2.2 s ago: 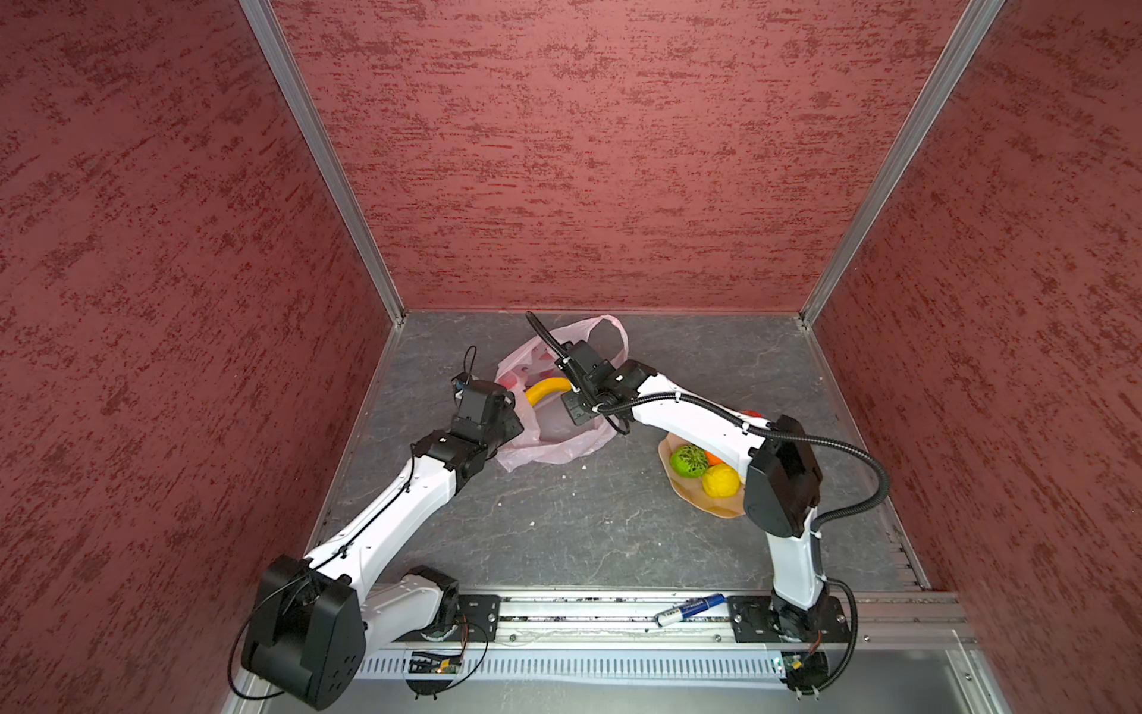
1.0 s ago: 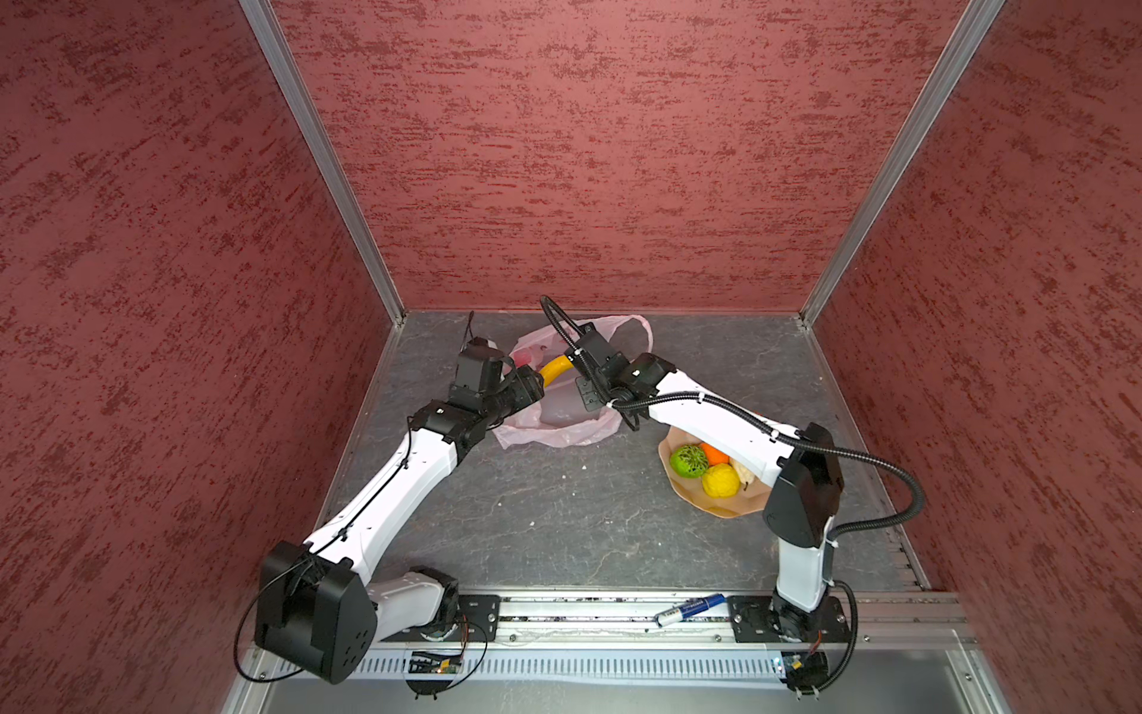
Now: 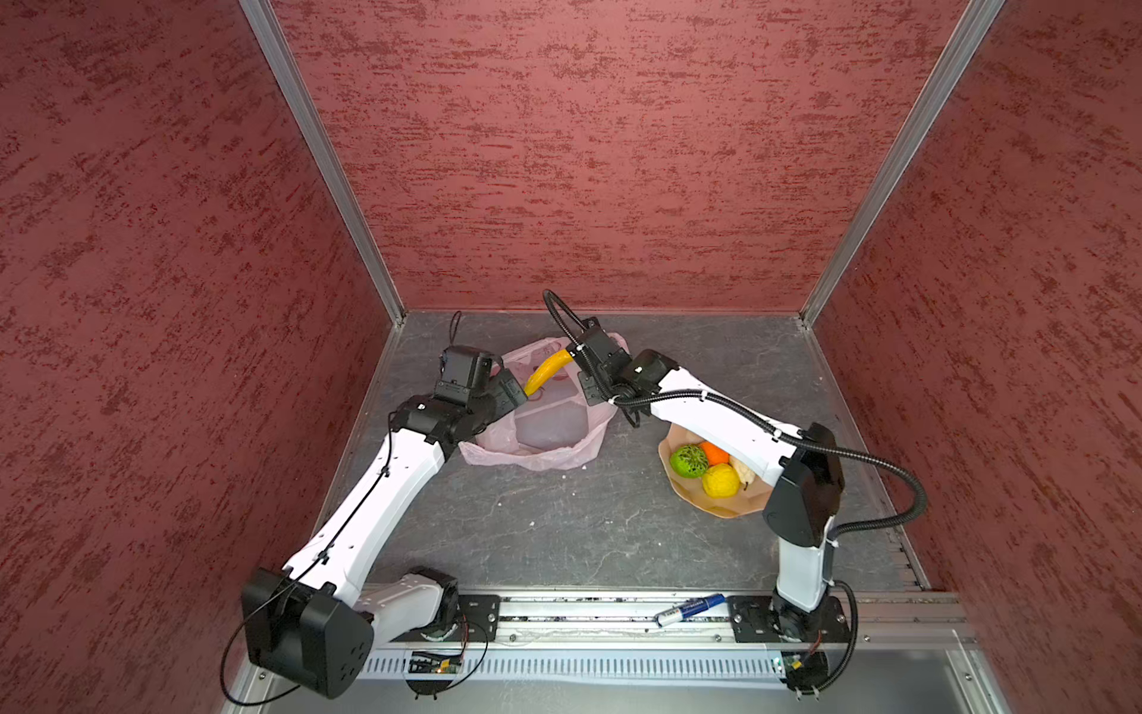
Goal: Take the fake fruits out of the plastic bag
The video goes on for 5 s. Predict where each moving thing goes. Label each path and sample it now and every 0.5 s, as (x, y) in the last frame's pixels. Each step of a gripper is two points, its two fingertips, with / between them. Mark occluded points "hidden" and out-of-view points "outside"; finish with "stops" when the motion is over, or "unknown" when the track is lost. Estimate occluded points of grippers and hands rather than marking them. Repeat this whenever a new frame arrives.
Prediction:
yellow banana: (548, 369) (548, 361) (550, 362) (543, 367) (539, 369) (540, 368) (543, 368) (546, 359) (560, 365) (570, 367) (573, 366)
robot's left gripper: (480, 412)/(518, 387) (479, 435)/(518, 407) (487, 395)/(530, 387) (515, 375)/(548, 381) (519, 373)/(547, 380) (524, 371)/(540, 375) (529, 377)/(540, 380) (530, 372)/(540, 373) (549, 375)/(559, 375) (566, 377)/(575, 376) (567, 375)/(576, 374)
robot's right gripper: (604, 373)/(605, 373) (605, 367)/(606, 367) (601, 374)/(602, 374) (593, 378)/(593, 378) (590, 377)/(591, 377) (588, 374)/(589, 374) (589, 370)/(591, 370) (581, 371)/(605, 363) (559, 359)/(583, 358) (556, 343)/(576, 344) (561, 340)/(572, 341)

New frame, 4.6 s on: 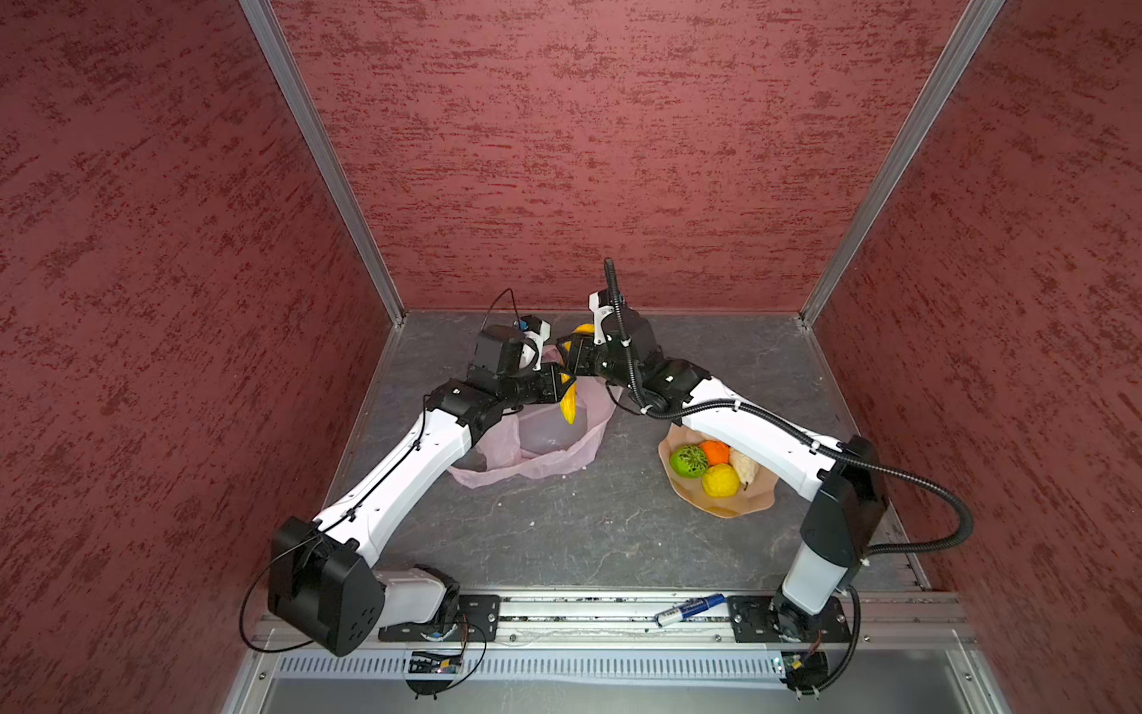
yellow banana: (571, 368) (573, 366) (583, 371) (632, 401) (681, 430) (720, 451) (726, 460) stops
robot's left gripper: (566, 377)/(575, 376) (567, 375)/(576, 374) (561, 388)/(582, 387) (551, 395)/(573, 394) (523, 392)/(547, 389) (514, 392)/(538, 387) stops
robot's right gripper: (557, 342)/(575, 344) (561, 340)/(572, 341) (576, 342)/(587, 343) (663, 369)/(676, 370) (695, 402)/(708, 401) (708, 415)/(721, 412) (710, 425)/(723, 422) (708, 425)/(720, 422) stops

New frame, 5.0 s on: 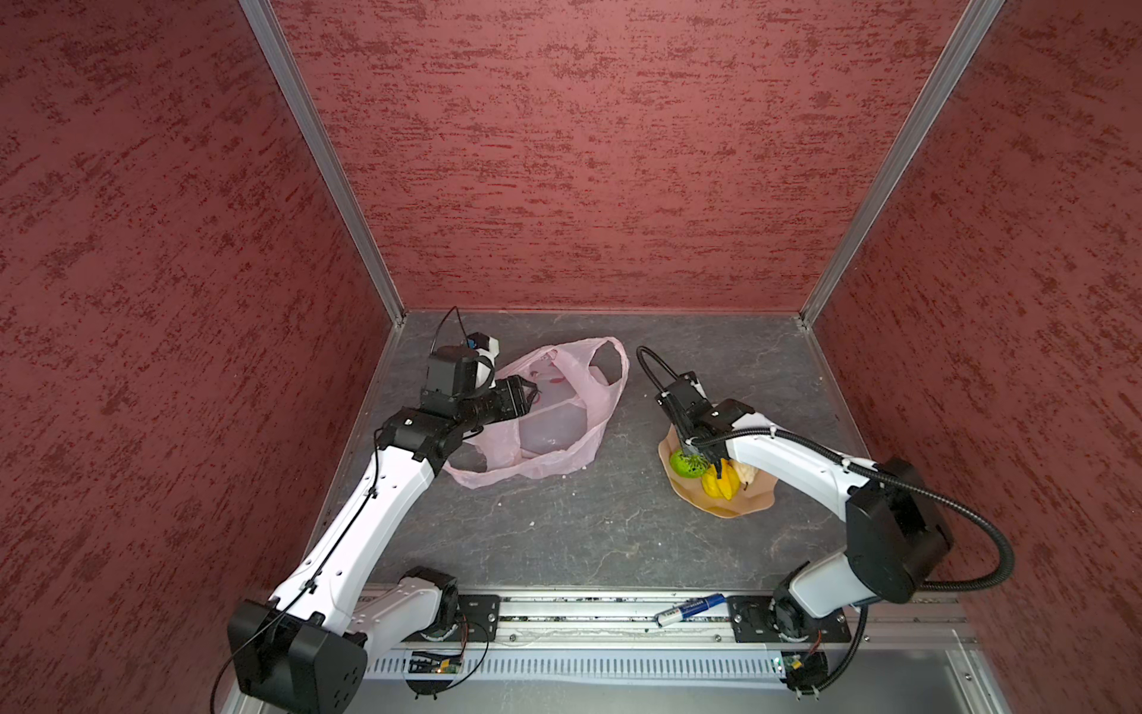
robot's left gripper: (512, 393)/(536, 388) (511, 394)/(535, 389) (509, 393)/(532, 388) (501, 391)/(525, 384) (461, 401)/(498, 380) (437, 414)/(469, 386) (447, 418)/(485, 398) (445, 421)/(485, 403) (435, 409)/(477, 392) stops
robot's right gripper: (701, 430)/(716, 425) (699, 431)/(717, 425) (690, 426)/(713, 420) (685, 420)/(710, 414) (693, 404)/(728, 403) (733, 396)/(777, 408) (762, 407)/(803, 428) (795, 437)/(811, 448) (793, 452)/(808, 462) (782, 451)/(795, 460) (770, 446)/(781, 454)

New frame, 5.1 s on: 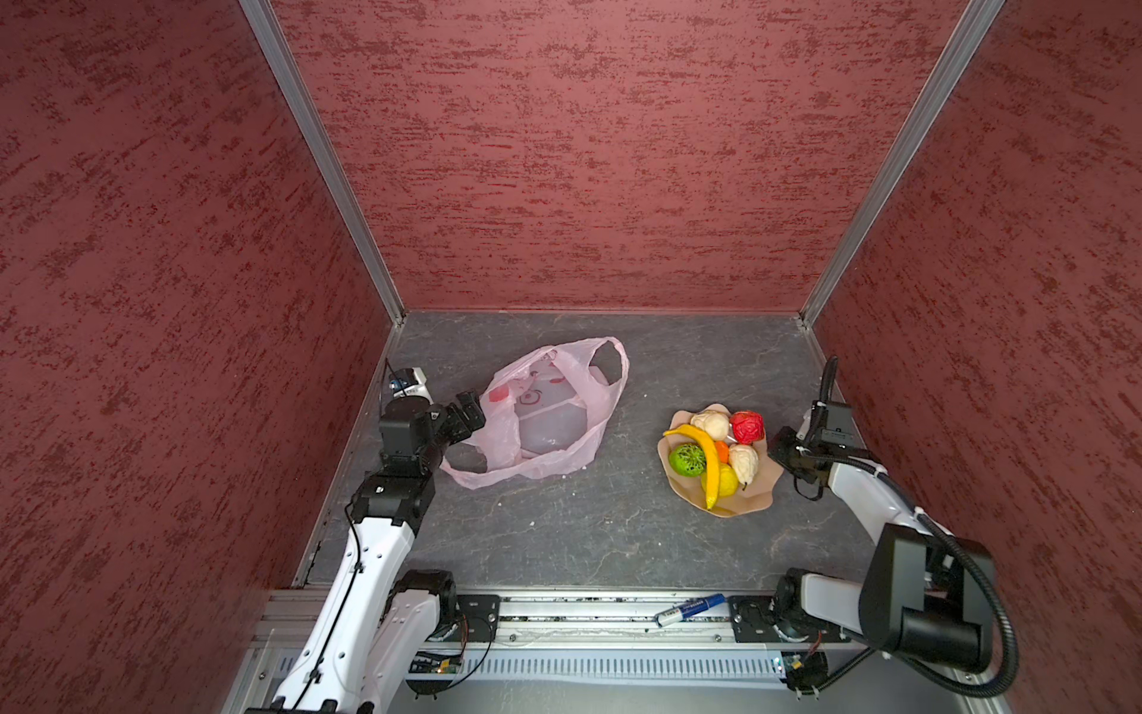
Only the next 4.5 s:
yellow banana: (705, 462) (692, 459) (675, 455) stops
tan scalloped bowl: (721, 462) (710, 461) (693, 457) stops
bumpy green fruit: (689, 461) (676, 459) (661, 455) stops
yellow lemon: (721, 480) (710, 477) (693, 474) stops
small orange: (716, 453) (705, 450) (690, 447) stops
round red fruit: (746, 427) (733, 423) (718, 420) stops
round cream fruit: (710, 425) (699, 423) (682, 419) stops
cream pear-shaped fruit: (744, 464) (732, 461) (716, 457) stops
robot's left gripper: (432, 410)/(475, 392) (432, 410)/(475, 392) (431, 409)/(474, 392) (410, 410)/(452, 388) (403, 417)/(446, 397) (412, 409)/(453, 393) (431, 402)/(472, 393) (440, 401)/(480, 395) stops
robot's right gripper: (768, 445)/(779, 453) (756, 441)/(766, 448) (730, 438)/(740, 445) (739, 420)/(765, 437) (768, 391)/(806, 413) (768, 405)/(809, 422) (770, 398)/(812, 414) (755, 402)/(796, 413) stops

